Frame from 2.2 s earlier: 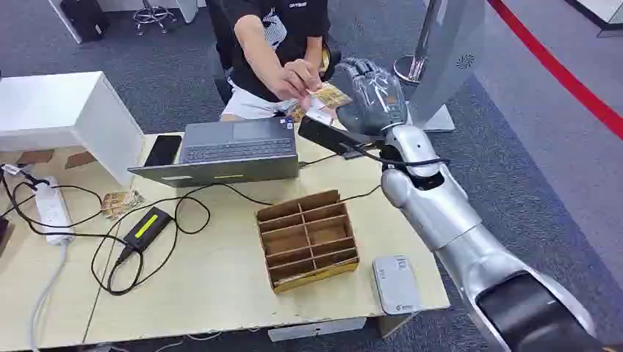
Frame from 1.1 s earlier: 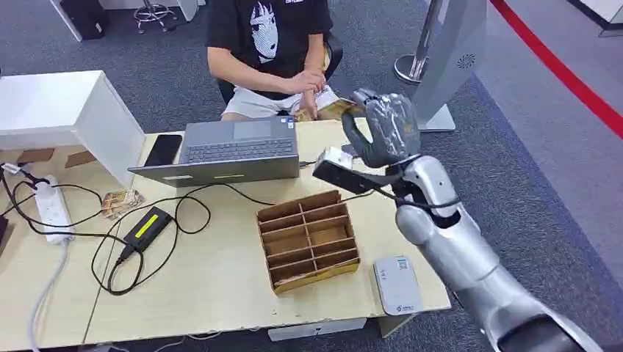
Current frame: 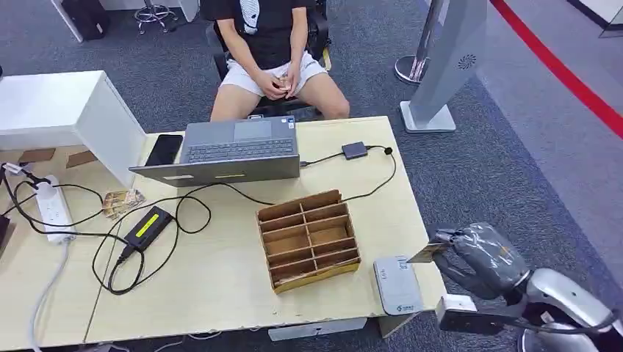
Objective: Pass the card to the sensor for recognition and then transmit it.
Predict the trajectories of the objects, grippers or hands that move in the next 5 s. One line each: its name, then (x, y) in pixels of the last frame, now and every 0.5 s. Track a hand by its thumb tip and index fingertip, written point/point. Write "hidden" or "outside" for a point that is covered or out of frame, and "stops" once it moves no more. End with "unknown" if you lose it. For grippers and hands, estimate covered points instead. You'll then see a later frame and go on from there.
gold printed card: (425, 253) (406, 252) (404, 257) (405, 262) (403, 258) (389, 203) (375, 149) (337, 113) (304, 97) (299, 93) (286, 95)
grey robot hand: (435, 256)/(432, 242) (412, 253)/(407, 239) (409, 258)/(403, 245) (410, 264)/(402, 250) (407, 257)/(399, 243) (395, 204)/(389, 189) (382, 151)/(379, 135) (345, 119)/(343, 102) (310, 113)/(305, 89) (299, 131)/(294, 76) (312, 194)/(313, 117)
human hand on the left: (282, 83)/(286, 91) (280, 84)/(283, 90) (280, 85)/(282, 91) (278, 85)/(280, 91) (279, 87)/(280, 94) (279, 99)/(279, 105) (280, 110)/(278, 117) (289, 107)/(292, 105) (298, 99)/(305, 88) (296, 92)/(301, 90) (288, 88)/(289, 95)
human hand on the right: (285, 87)/(286, 96) (287, 83)/(288, 89) (285, 83)/(286, 89) (285, 83)/(286, 89) (285, 85)/(287, 92) (285, 98)/(288, 105) (285, 111)/(289, 117) (293, 113)/(295, 121) (299, 111)/(301, 119) (297, 109)/(298, 118) (292, 96)/(289, 103)

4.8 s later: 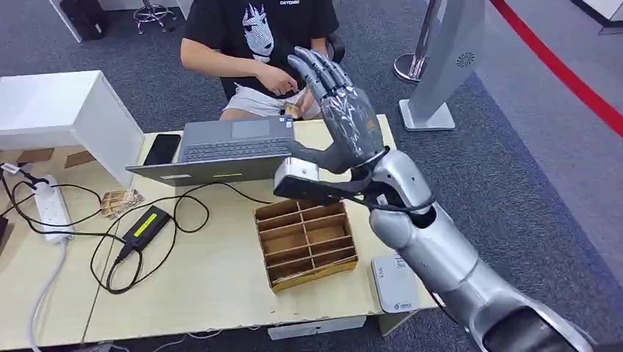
gold printed card: (293, 92) (281, 95) (283, 94) (289, 96) hidden hidden hidden hidden hidden hidden hidden
gold printed card: hidden hidden hidden hidden hidden (344, 257) (347, 250) (351, 237) (343, 210) (322, 158) (301, 106)
grey robot hand: (288, 146)/(289, 57) (332, 242)/(333, 172) (348, 277)/(344, 214) (352, 274)/(341, 223) (350, 268)/(342, 232) (348, 262)/(342, 242) (351, 254)/(347, 243) (360, 242)/(357, 231) (357, 220)/(353, 202) (338, 185)/(337, 152) (319, 151)/(320, 103)
human hand on the left: (291, 86)/(296, 91) (265, 53)/(267, 58) (233, 1)/(238, 0) outside outside (265, 72)/(274, 65) (271, 80)/(278, 77) (286, 87)/(295, 90) (303, 90)/(312, 101) (298, 88)/(305, 97) (293, 86)/(298, 94)
human hand on the right: (295, 106)/(295, 115) (285, 89)/(284, 97) (282, 88)/(283, 98) (286, 93)/(288, 103) (286, 101)/(288, 109) (286, 108)/(288, 116) (288, 112)/(290, 120) (288, 111)/(290, 120) (289, 110)/(292, 119) stops

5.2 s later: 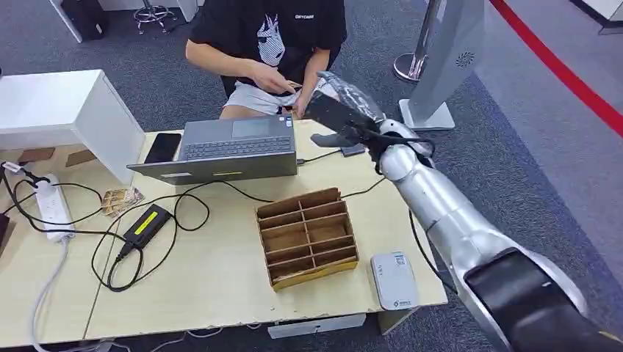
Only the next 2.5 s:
gold printed card: (292, 86) (282, 97) (272, 109) hidden hidden hidden
grey robot hand: (311, 137)/(313, 83) (376, 217)/(384, 201) (441, 296)/(455, 319) outside outside outside
human hand on the left: (291, 85)/(295, 92) (280, 95)/(280, 103) (269, 106)/(265, 114) (270, 108)/(266, 115) (275, 107)/(272, 115) (277, 107)/(275, 115)
human hand on the right: (294, 108)/(297, 118) (286, 108)/(287, 117) (277, 109)/(277, 117) (278, 109)/(277, 117) (281, 109)/(280, 117) (283, 109)/(282, 117)

